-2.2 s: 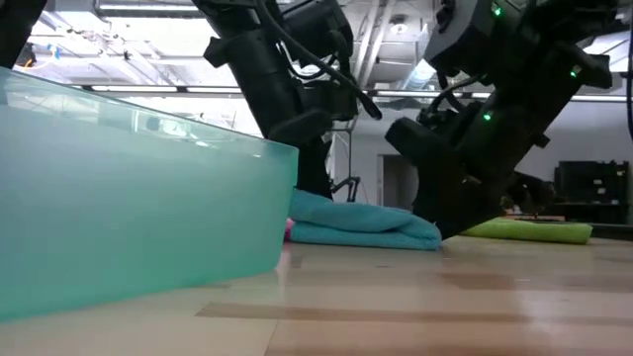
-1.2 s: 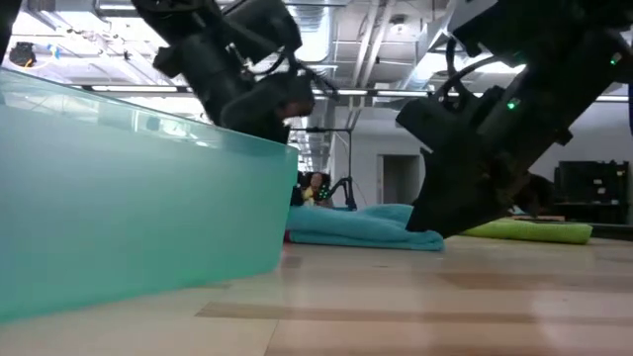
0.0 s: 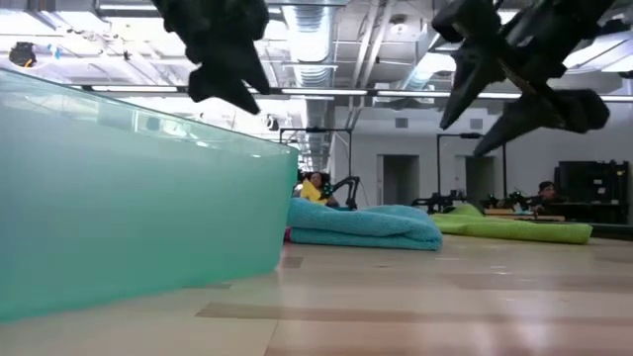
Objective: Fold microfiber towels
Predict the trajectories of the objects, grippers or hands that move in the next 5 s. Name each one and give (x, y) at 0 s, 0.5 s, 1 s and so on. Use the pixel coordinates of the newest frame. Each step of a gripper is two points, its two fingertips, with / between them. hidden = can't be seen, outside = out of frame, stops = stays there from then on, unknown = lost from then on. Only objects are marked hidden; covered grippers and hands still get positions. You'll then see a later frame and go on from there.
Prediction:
blue microfiber towel: (354, 225) (354, 225) (345, 221) (328, 186) (312, 132) (291, 73) (221, 25) (133, 46) (93, 115) (73, 176) (87, 192)
translucent teal plastic bin: (129, 198) (129, 198) (129, 198) (129, 198) (129, 198) (140, 196) (181, 190) (188, 190) (188, 190) (191, 188) (196, 186)
robot's left gripper: (257, 112)/(267, 94) (221, 88)/(232, 67) (211, 93)/(221, 74) (167, 112)/(176, 99) (76, 153)/(90, 147) (79, 176)/(107, 154) (157, 172)/(185, 147) (158, 144)/(181, 123) (161, 116)/(181, 91) (160, 115)/(174, 89) (161, 115)/(174, 90)
robot's right gripper: (441, 129)/(476, 156) (422, 198)/(465, 224) (375, 228)/(408, 251) (378, 216)/(382, 220) (364, 114)/(365, 116) (340, 32)/(341, 35) outside outside (177, 4)/(180, 10) (85, 55)/(90, 63) (166, 23)/(180, 38)

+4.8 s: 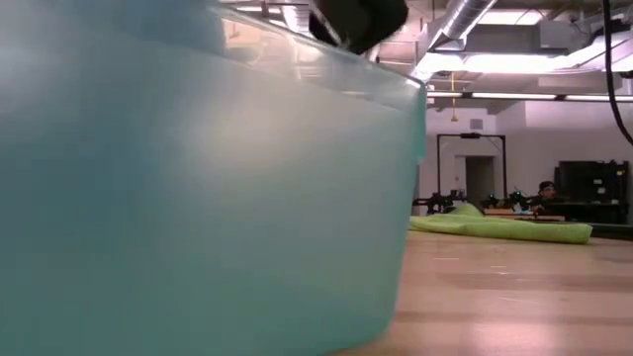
blue microfiber towel: (79, 188) (99, 198) (74, 198) (99, 208) (116, 201) (129, 190) (151, 177) (163, 173) stops
robot's left gripper: (160, 115)/(174, 89) (161, 117)/(175, 92) (162, 117)/(175, 92) (160, 118)/(173, 94) (159, 119)/(172, 95) (153, 118)/(164, 92) (153, 118)/(164, 92) (149, 101)/(157, 71) (135, 97)/(144, 66) (131, 103)/(142, 73) (131, 103)/(144, 74)
robot's right gripper: (154, 9)/(163, 20) (168, 32)/(182, 47) (140, 23)/(153, 39) (155, 39)/(175, 57) (171, 29)/(203, 56) outside/(242, 46) outside outside outside (68, 79)/(69, 81) (107, 139)/(108, 139)

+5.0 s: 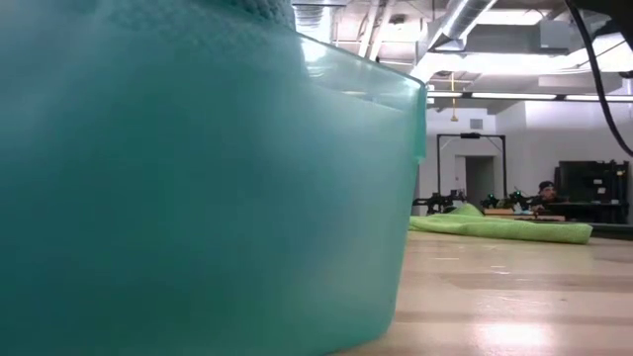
blue microfiber towel: (163, 173) (163, 173) (163, 173) (166, 170) (170, 166) (173, 163) (162, 158) (122, 207) (60, 245) (89, 257) (96, 275)
translucent teal plastic bin: (196, 186) (196, 186) (196, 186) (199, 182) (202, 177) (206, 173) (203, 153) (164, 173) stops
robot's left gripper: (131, 103)/(144, 74) (126, 94)/(139, 62) outside outside (174, 154)/(85, 64) (218, 227)/(121, 146) (180, 209)/(127, 157) (73, 68)/(71, 65) (25, 101)/(23, 99) (83, 93)/outside outside
robot's right gripper: (107, 139)/(108, 139) (135, 158)/(135, 158) outside outside outside outside outside outside outside stops

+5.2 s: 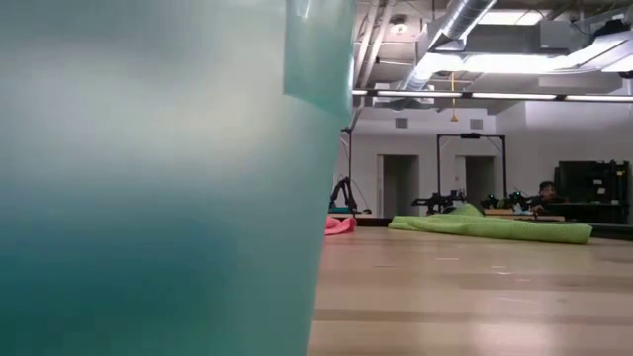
blue microfiber towel: (99, 282) (99, 287) (104, 277) (104, 277) (78, 268) hidden hidden (44, 252) (50, 251) (56, 249) (63, 248)
translucent teal plastic bin: (165, 173) (162, 175) (159, 179) (159, 179) (119, 174) hidden hidden (84, 198) (88, 198) (93, 198) (98, 198)
robot's left gripper: outside outside (139, 19)/outside (72, 33)/outside outside outside outside (25, 197)/(25, 197) (49, 158)/(49, 158) (72, 21)/(72, 21) (225, 49)/(230, 40)
robot's right gripper: outside outside outside (341, 19)/(359, 27) (253, 187)/(273, 187) (202, 98)/(218, 108) outside outside outside outside outside

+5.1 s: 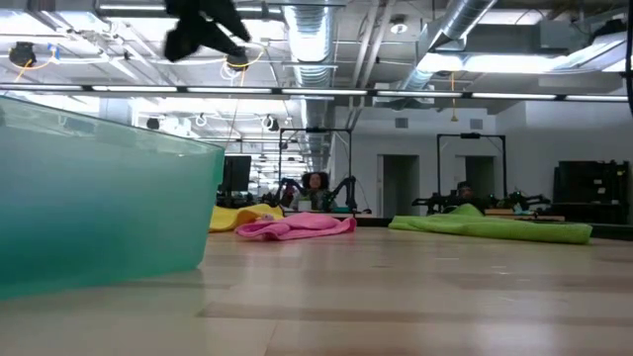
pink microfiber towel: (297, 226) (297, 226) (297, 226) (297, 226) (297, 226) (285, 204) (280, 183) (282, 173) (282, 174) (287, 172) (326, 155)
robot's left gripper: (246, 55)/(252, 42) (265, 159)/(276, 147) (252, 177)/(266, 170) (239, 220)/(256, 219) (235, 237)/(244, 237) (255, 158)/(255, 158) (280, 52)/(280, 52) (285, 55)/(285, 55) (285, 59)/(285, 59) (285, 60)/(285, 60) (275, 64)/(275, 64)
robot's right gripper: outside (415, 83)/(424, 84) (432, 104)/(439, 106) (441, 93)/(448, 96) (444, 88)/(451, 91) (414, 91)/(417, 96) (370, 128)/(370, 132) (331, 115)/(330, 119) (311, 159)/(313, 158) (318, 180)/(322, 179) (373, 136)/(373, 136)

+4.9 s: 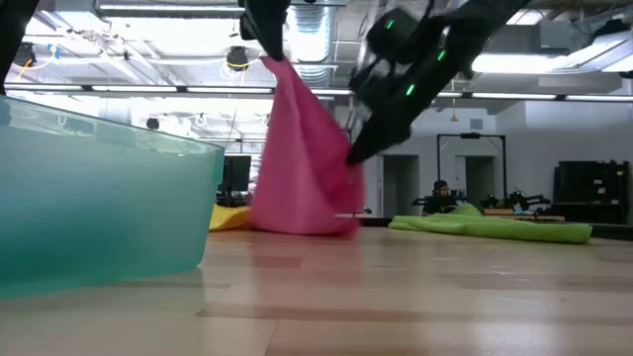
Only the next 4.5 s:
pink microfiber towel: (306, 165) (365, 155) (415, 159) (446, 161) (447, 161) (447, 161) (450, 167) (453, 174) (440, 183) (408, 200)
robot's left gripper: (278, 62)/(278, 62) (285, 78)/(285, 78) (260, 81)/(260, 81) (365, 74)/(366, 73) (397, 168)/(408, 167) (410, 175)/(424, 172) (420, 165)/(421, 165) (392, 184)/(392, 184) (348, 168)/(348, 168) (343, 161)/(343, 161)
robot's right gripper: (352, 160)/(352, 160) (430, 92)/(430, 92) (441, 84)/(442, 84) (457, 84)/(458, 84) (458, 82)/(459, 83) (459, 83)/(459, 84) (458, 82)/(458, 83) (459, 83)/(459, 84) (482, 126)/(484, 128) (485, 149)/(485, 151)

